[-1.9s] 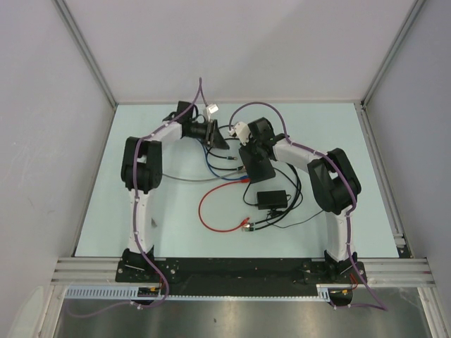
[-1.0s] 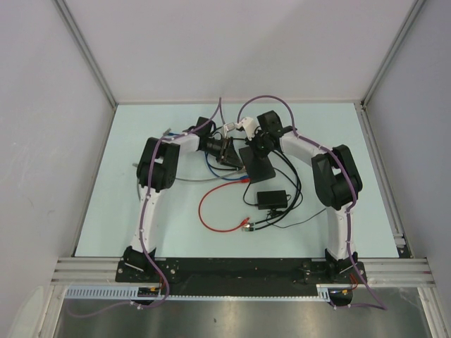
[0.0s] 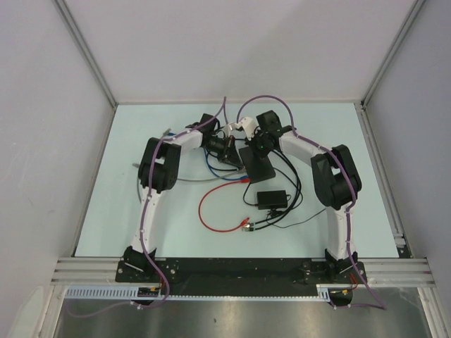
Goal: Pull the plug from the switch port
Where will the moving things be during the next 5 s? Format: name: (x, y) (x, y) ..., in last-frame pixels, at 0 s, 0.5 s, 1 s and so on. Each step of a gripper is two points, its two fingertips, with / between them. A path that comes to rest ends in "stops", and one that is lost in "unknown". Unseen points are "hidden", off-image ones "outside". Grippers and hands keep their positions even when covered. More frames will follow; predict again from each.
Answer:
black ethernet cable: (259, 177) (259, 177) (259, 177) (259, 177) (259, 177) (259, 177) (256, 174) (251, 170) (255, 172) stops
robot's left gripper: (242, 167)/(242, 167) (242, 165)/(242, 165) (240, 166)/(241, 166) (241, 167)/(244, 166) (243, 169)/(244, 168) (242, 169)/(243, 168) (240, 169)/(240, 169) (221, 152)/(222, 152) (215, 134)/(221, 135) (223, 143)/(226, 143) (235, 161)/(236, 160)

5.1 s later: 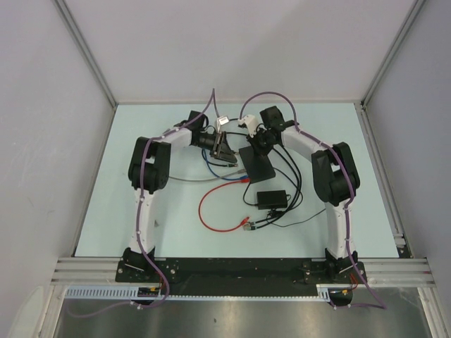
robot's left gripper: (235, 161)/(237, 161) (236, 167)/(238, 166) (240, 167)/(242, 167) (242, 168)/(244, 168) (243, 169)/(245, 169) (245, 170)/(246, 170) (245, 170)/(246, 170) (245, 171)/(246, 171) (245, 171)/(245, 171) (242, 172)/(242, 172) (236, 167)/(236, 167)

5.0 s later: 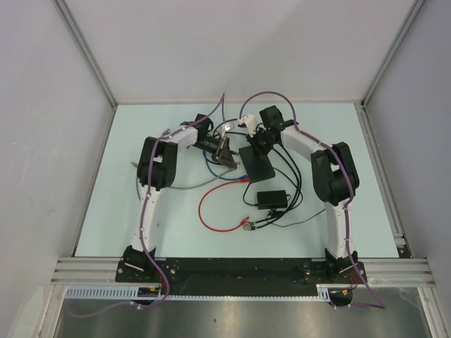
grey ethernet cable: (185, 180) (154, 167) (141, 162) stops
robot's left gripper: (236, 167)/(236, 167) (186, 128)/(190, 129) (207, 132)/(212, 132) (232, 155)/(234, 154) (235, 170)/(238, 169) (242, 174)/(244, 174) (244, 175)/(245, 175) (246, 178)/(247, 178) stops
robot's right gripper: (256, 155)/(256, 155) (256, 156)/(256, 156) (256, 156)/(256, 156) (256, 161)/(256, 161) stops

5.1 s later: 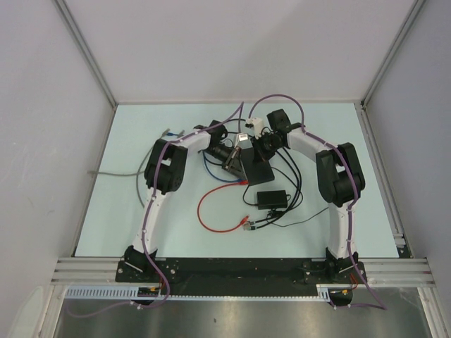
black network switch: (256, 165) (256, 165) (256, 165) (257, 167) (260, 174) stops
grey ethernet cable: (141, 162) (139, 161) (135, 155) (131, 153) stops
blue ethernet cable: (206, 158) (191, 149) (161, 127) (159, 133) stops
robot's left gripper: (245, 179)/(245, 179) (229, 173)/(229, 173) (190, 134)/(195, 135) (230, 163)/(234, 165) (235, 173)/(238, 174) (236, 175)/(239, 175) (239, 170)/(241, 170) (244, 178)/(245, 178) (243, 188)/(244, 188) (243, 191)/(244, 191) (246, 191)/(247, 190)
robot's right gripper: (254, 164)/(254, 164) (254, 164)/(254, 164) (254, 164)/(254, 164) (254, 164)/(254, 164) (258, 182)/(258, 182) (263, 184)/(263, 184) (262, 160)/(262, 160) (261, 159)/(261, 159) (261, 160)/(261, 160) (265, 181)/(265, 181) (258, 182)/(258, 182)

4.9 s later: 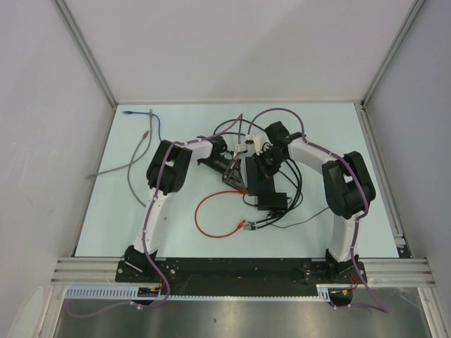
red ethernet cable: (218, 213) (218, 213) (218, 214) (218, 215) (218, 215) (218, 215) (215, 214) (193, 188) (176, 172) stops
robot's left gripper: (246, 191)/(246, 191) (247, 190)/(248, 190) (248, 191)/(248, 190) (248, 191)/(248, 191) (248, 191)/(248, 191) (248, 191)/(248, 191) (242, 191)/(242, 191) (216, 159)/(216, 159) (186, 132)/(191, 135) (176, 112)/(192, 118) (162, 87)/(182, 94)
robot's right gripper: (258, 182)/(258, 182) (258, 183)/(258, 183) (258, 183)/(258, 183) (258, 183)/(258, 183) (258, 183)/(258, 183) (258, 183)/(258, 183) (258, 183)/(258, 183) (260, 178)/(260, 178) (273, 148)/(273, 148) (269, 144)/(279, 137) (280, 113)/(299, 105)

